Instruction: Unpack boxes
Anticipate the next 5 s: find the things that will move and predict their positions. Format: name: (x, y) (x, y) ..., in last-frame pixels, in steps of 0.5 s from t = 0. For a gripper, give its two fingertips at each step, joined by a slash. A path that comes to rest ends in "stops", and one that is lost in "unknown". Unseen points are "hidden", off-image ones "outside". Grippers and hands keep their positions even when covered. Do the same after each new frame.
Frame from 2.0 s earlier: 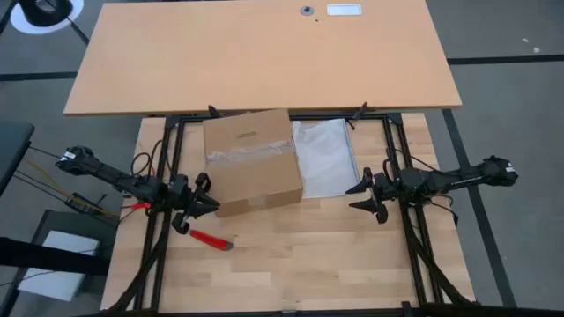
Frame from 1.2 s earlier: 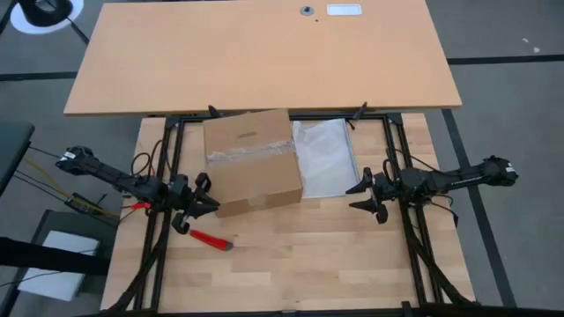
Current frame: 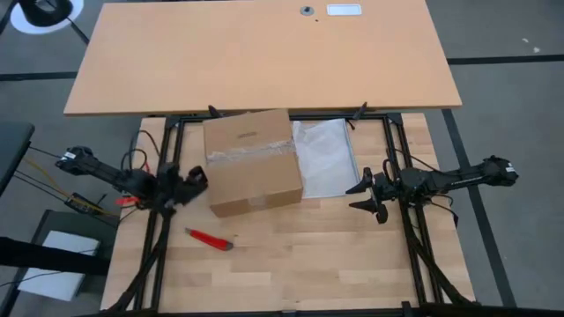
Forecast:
robot's left gripper: (209, 186)/(207, 189) (237, 178)/(237, 178) (246, 253)/(246, 253) (215, 251)/(218, 251) (190, 243)/(206, 243) (191, 233)/(206, 232) (191, 234)/(206, 234) (197, 227)/(210, 232) (193, 241)/(208, 243) (192, 243)/(207, 245) (198, 242)/(207, 245)

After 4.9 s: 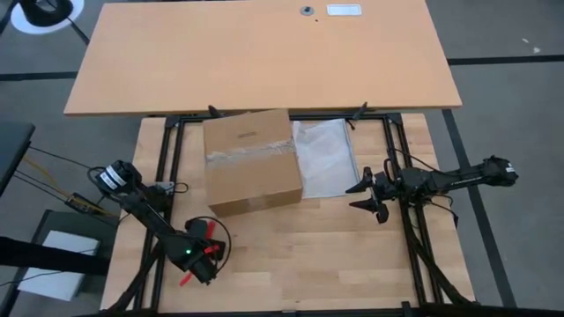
red box cutter: (206, 240) (212, 251) (217, 263) (237, 233) (256, 203) (262, 179) (267, 154) (277, 142) (288, 133) (291, 129) (291, 128)
robot's left gripper: (196, 242)/(207, 245) (206, 250)/(213, 255) (210, 265)/(216, 271) (231, 245)/(238, 251) (251, 205)/(257, 212) (256, 170)/(261, 178) (260, 153)/(265, 161) (275, 136)/(279, 145) (290, 130)/(293, 139) (290, 127)/(293, 137) (275, 118)/(281, 131)
robot's right gripper: (349, 203)/(345, 192) (349, 203)/(345, 191) (349, 203)/(345, 191) (349, 203)/(345, 191) (360, 176)/(352, 173) (378, 140)/(368, 142) (343, 145)/(341, 140) (320, 139)/(318, 128) (291, 135)/(286, 121) (292, 118)/(289, 110) (289, 118)/(287, 111)

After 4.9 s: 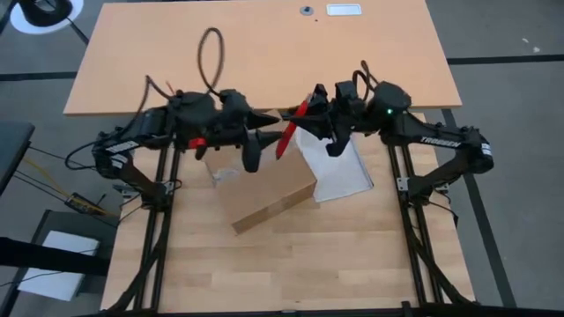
red box cutter: (293, 127) (287, 132) (285, 134) (280, 117) (275, 88) (276, 81) (279, 77) (284, 79) (284, 80) (284, 81) (288, 83)
robot's left gripper: (279, 119)/(285, 132) (285, 125)/(290, 138) (292, 126)/(297, 137) (290, 107)/(293, 115) (287, 73)/(290, 84) (286, 67)/(289, 78) (285, 60)/(289, 72) (296, 66)/(300, 78) (297, 68)/(301, 80) (298, 69)/(302, 81) (296, 65)/(301, 80)
robot's right gripper: (291, 117)/(288, 110) (275, 127)/(273, 120) (274, 127)/(272, 121) (303, 122)/(295, 104) (311, 120)/(305, 97) (288, 108)/(283, 83) (285, 105)/(282, 77) (289, 101)/(286, 73) (293, 96)/(290, 76) (297, 92)/(293, 74) (295, 89)/(293, 75)

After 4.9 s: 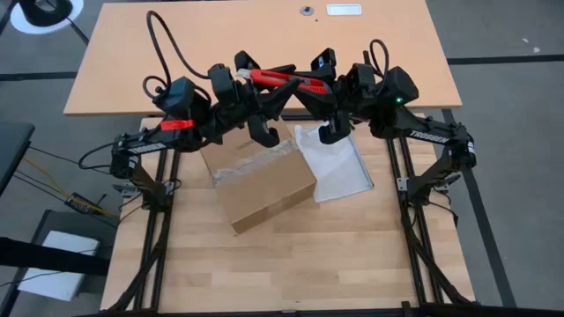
taped cardboard box: (256, 171) (256, 171) (256, 171) (256, 171) (253, 172) (242, 180) (233, 183) stops
red box cutter: (285, 81) (301, 93) (318, 104) (327, 112) (325, 117) (325, 133) (310, 143) (301, 137) (298, 139) (296, 143) (293, 150)
robot's left gripper: (297, 66)/(302, 79) (269, 62)/(276, 78) (241, 114)/(248, 127) (263, 149)/(270, 160) (267, 159)/(272, 170) (239, 188)/(239, 198) (259, 188)/(262, 199) (262, 195)/(265, 204) (262, 195)/(265, 204) (262, 195)/(265, 204) (268, 206)/(271, 215)
robot's right gripper: (295, 88)/(293, 75) (306, 77)/(305, 64) (316, 99)/(317, 88) (333, 117)/(335, 108) (324, 125)/(326, 117) (327, 138)/(328, 130) (307, 144)/(307, 136) (296, 143)/(296, 135) (298, 141)/(298, 133) (296, 148)/(296, 140) (293, 156)/(291, 148)

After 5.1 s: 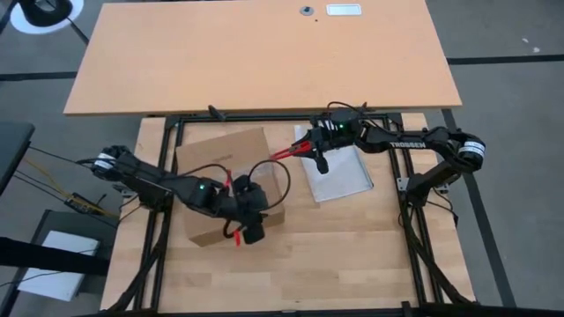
taped cardboard box: (229, 186) (232, 182) (235, 179) (240, 173) (241, 171) (241, 171) (241, 171) (253, 172) (266, 173) (266, 174) (266, 183)
red box cutter: (293, 151) (296, 150) (299, 149) (303, 162) (311, 151) (314, 141) (309, 140) (305, 136) (306, 132) (307, 132) (308, 144)
white padded pouch: (333, 159) (333, 159) (333, 159) (333, 159) (333, 159) (333, 159) (333, 159) (339, 160) (347, 160) stops
robot's left gripper: (265, 204)/(268, 214) (265, 204)/(267, 214) (263, 196)/(266, 205) (267, 192)/(271, 202) (275, 188)/(278, 198) (226, 159)/(233, 168) (186, 179)/(192, 186) (208, 205)/(210, 213) (244, 181)/(245, 190) (248, 152)/(249, 161) (219, 174)/(225, 181)
robot's right gripper: (293, 156)/(291, 148) (293, 156)/(292, 148) (299, 157)/(298, 149) (305, 171)/(302, 163) (311, 158)/(309, 150) (318, 143)/(317, 134) (306, 143)/(308, 136) (304, 137)/(306, 131) (305, 136)/(307, 129) (305, 137)/(307, 130) (307, 143)/(309, 136)

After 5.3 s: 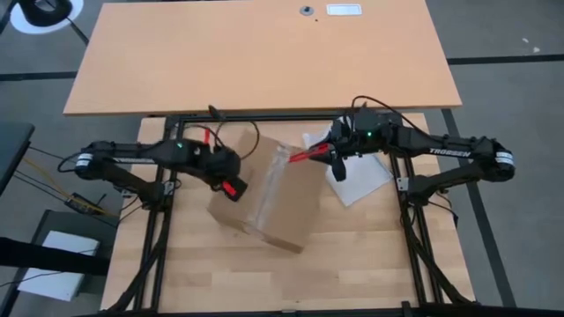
taped cardboard box: (268, 191) (271, 193) (271, 193) (271, 193) (268, 192) (264, 189) (262, 190) (255, 192) (249, 194) stops
red box cutter: (310, 153) (322, 191) (336, 208) (339, 204) (332, 189) (327, 182) (325, 179) (316, 170) (306, 160) (298, 148) (313, 134)
robot's left gripper: (229, 177)/(236, 183) (220, 169)/(226, 177) (219, 181)/(224, 189) (220, 190)/(223, 199) (224, 212)/(228, 221) (221, 212)/(225, 221) (190, 202)/(195, 210) (229, 254)/(231, 262) (225, 258)/(229, 266) (229, 258)/(232, 266) (214, 250)/(215, 260)
robot's right gripper: (309, 158)/(309, 151) (324, 193)/(322, 185) (347, 212)/(344, 204) (339, 205)/(339, 197) (334, 191)/(334, 183) (329, 184)/(330, 176) (330, 186)/(330, 178) (325, 179)/(325, 171) (305, 167)/(307, 159) (290, 151)/(293, 144) (318, 146)/(319, 138)

